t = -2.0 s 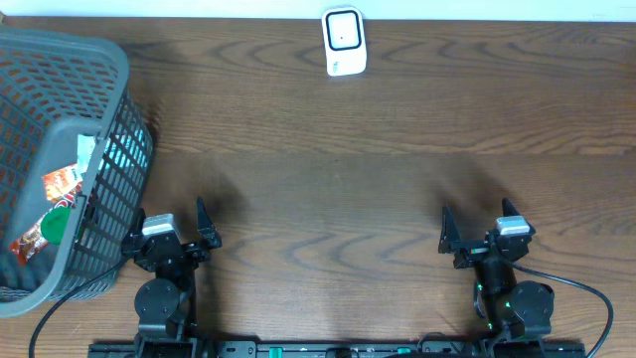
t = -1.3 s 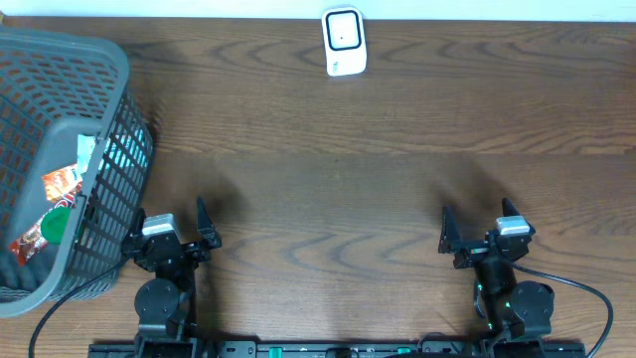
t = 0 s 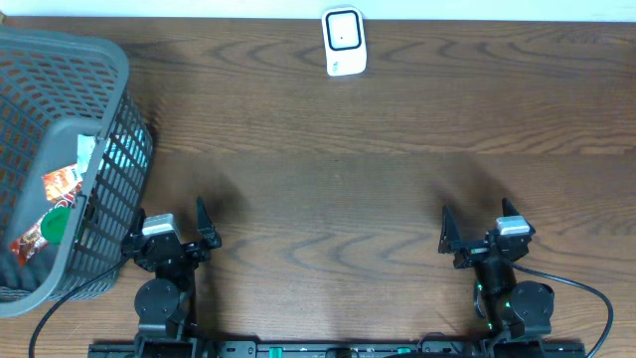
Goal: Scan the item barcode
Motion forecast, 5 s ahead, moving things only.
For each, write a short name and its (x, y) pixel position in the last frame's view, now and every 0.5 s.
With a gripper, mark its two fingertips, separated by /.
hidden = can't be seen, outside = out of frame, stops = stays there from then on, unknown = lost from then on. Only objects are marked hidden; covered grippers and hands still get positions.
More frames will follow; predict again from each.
robot's left gripper: (146, 209)/(201, 201) (146, 209)/(201, 201) (146, 209)/(201, 201) (146, 209)/(201, 201) (146, 209)/(201, 201) (182, 203)/(233, 208) (214, 204)/(259, 222) (227, 184)/(271, 213) (258, 140)/(291, 158) (44, 43)/(116, 16) outside

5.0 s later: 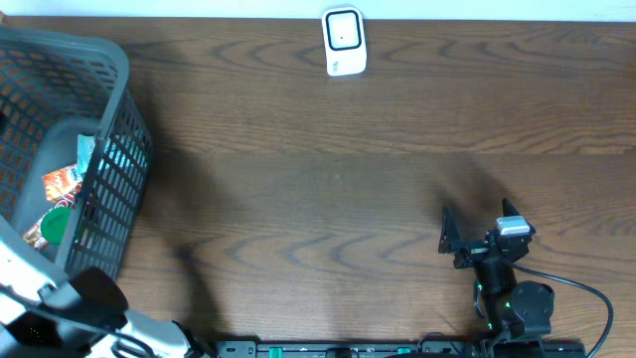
small jar with green lid: (59, 226) (59, 226) hidden hidden hidden hidden hidden (87, 75) (204, 94) (265, 131) (314, 161)
robot's left gripper: outside (12, 231)/(36, 178) (39, 240)/(62, 193) (58, 250)/(79, 204) (63, 261)/(83, 215) (64, 258)/(77, 226) outside/(6, 142) (78, 87)/(87, 52) (272, 111)/(300, 96) (300, 159)/(329, 167) (303, 161)/(343, 170)

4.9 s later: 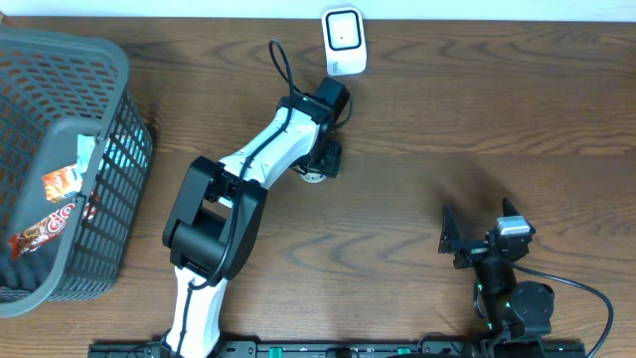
small orange packet: (62, 182) (62, 182) (62, 182) (62, 182) (63, 183) (64, 184) (64, 187) (63, 189) (32, 106) (243, 93) (349, 147)
robot's left gripper: (307, 160)/(337, 167) (303, 137)/(349, 147) outside/(52, 83) outside/(36, 144) (42, 187)/(88, 165) (27, 177)/(76, 160) (40, 189)/(88, 172) (46, 189)/(74, 179) outside/(3, 100) (244, 69)/(270, 74) (384, 152)/(409, 162)

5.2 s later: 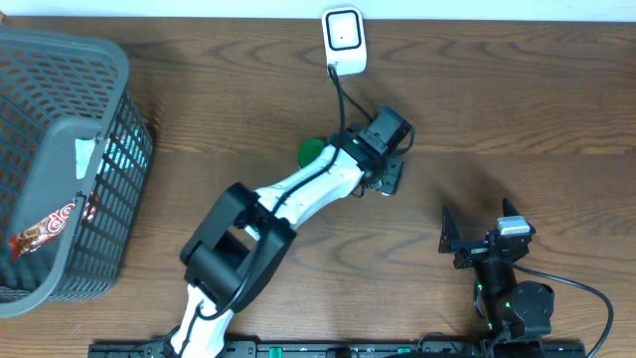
light teal wipes pack: (105, 158) (105, 158) hidden (105, 158) (105, 158) (105, 157) (100, 152) (107, 126) (251, 92) (381, 155) (406, 173)
robot's left gripper: (378, 169)/(402, 177) (387, 122)/(433, 137) (13, 63)/(85, 24) (49, 155)/(77, 108) (95, 176)/(122, 138) (107, 168)/(129, 131) (116, 147)/(117, 144) (50, 118)/(53, 113) (313, 100)/(318, 100) (413, 173)/(417, 175) (407, 181)/(436, 196)

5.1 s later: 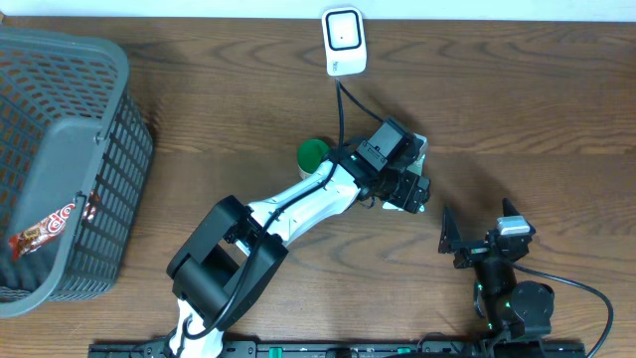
robot's left gripper: (406, 179)/(438, 197) (433, 173)/(434, 173) (423, 186)/(424, 187) (429, 146)/(431, 147) (407, 162)/(408, 163) (418, 146)/(419, 147) (401, 185)/(402, 185) (415, 171)/(417, 172) (424, 190)/(425, 191) (409, 174)/(412, 176) (110, 65)/(170, 45)

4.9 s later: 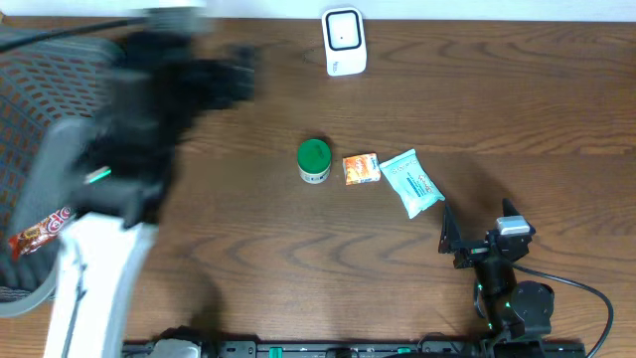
red candy bar: (52, 226) (52, 226) (52, 226) (52, 233) (52, 241) (97, 127) (194, 102) (306, 150) (250, 89) (220, 77) (211, 106)
robot's left gripper: (188, 44)/(249, 44) (26, 183)/(44, 128) (64, 210)/(70, 166) (78, 225)/(77, 192) (78, 232)/(78, 229) (26, 126)/(25, 121) (301, 133)/(305, 134) (309, 174)/(312, 176) (239, 108)/(242, 108) (220, 103)/(222, 102) (226, 133)/(229, 132)

